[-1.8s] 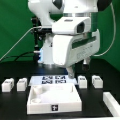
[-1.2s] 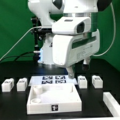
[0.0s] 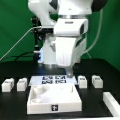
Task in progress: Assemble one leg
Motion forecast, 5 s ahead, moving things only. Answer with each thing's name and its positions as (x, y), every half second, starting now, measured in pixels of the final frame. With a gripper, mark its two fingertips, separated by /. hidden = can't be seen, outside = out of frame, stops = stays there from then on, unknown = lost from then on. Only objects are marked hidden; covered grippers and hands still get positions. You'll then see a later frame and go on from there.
white square tabletop: (54, 99) (54, 99) (54, 99) (54, 99) (54, 99) (55, 99) (55, 99) (63, 103) (81, 109) (84, 109) (85, 109)
gripper: (71, 76)/(76, 69) (62, 76)/(60, 69) (59, 79)/(57, 71) (53, 91)/(51, 83) (53, 91)/(52, 85) (52, 89)/(52, 88) (52, 89)/(52, 88) (60, 91)/(60, 90) (75, 97)/(75, 96) (79, 97)/(79, 96) (79, 99)/(78, 95)

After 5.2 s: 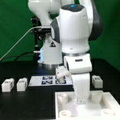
gripper: (80, 102)/(77, 93) (80, 102)/(77, 93) (80, 94)/(78, 85) (90, 81)/(99, 74) (96, 78)/(114, 75) (94, 76)/(112, 75) (93, 75)/(110, 74) (95, 79)/(111, 79) (92, 80)/(108, 80) (94, 81)/(106, 80) (96, 80)/(103, 80)

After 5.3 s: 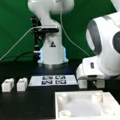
white table leg: (99, 82) (98, 74) (99, 71) (102, 72) (111, 69) (107, 73) (104, 80) (106, 86) (106, 91) (109, 96) (108, 99)
gripper: (96, 80)/(103, 80) (96, 72)/(103, 71) (94, 67)/(103, 65) (94, 70)/(103, 68) (107, 60)/(117, 58) (102, 66)/(112, 64) (98, 74)/(109, 72) (97, 77)/(108, 76) (99, 84)/(109, 82) (102, 89)/(112, 87) (101, 92)/(111, 91)

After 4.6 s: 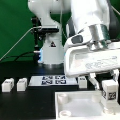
white table leg: (110, 97) (108, 100) stops
gripper: (102, 89)/(112, 88) (100, 93)/(111, 91) (100, 93)/(111, 92) (94, 95)/(116, 91) (94, 95)/(116, 91) (94, 80)/(117, 76) (96, 85)/(119, 80) (95, 87)/(118, 81) (96, 94)/outside (101, 93)/(116, 90) (103, 91)/(115, 92)

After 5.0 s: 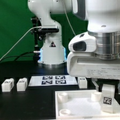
gripper: (103, 91)/(115, 92) (106, 91)/(115, 94) (110, 91)/(116, 95) (99, 93)/outside (96, 96)/outside (102, 95)/(114, 95) (105, 93)/(111, 97) (107, 92)/(113, 98) (100, 93)/outside (96, 96)/outside (102, 95)/(118, 95)

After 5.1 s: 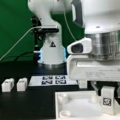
gripper: (103, 95)/(115, 96) (104, 95)/(112, 99) (108, 95)/(111, 100) (100, 95)/outside (97, 98)/outside (103, 98)/(117, 97) (104, 97)/(114, 99) (109, 96)/(114, 101) (110, 94)/(115, 104) (103, 94)/outside (99, 97)/outside

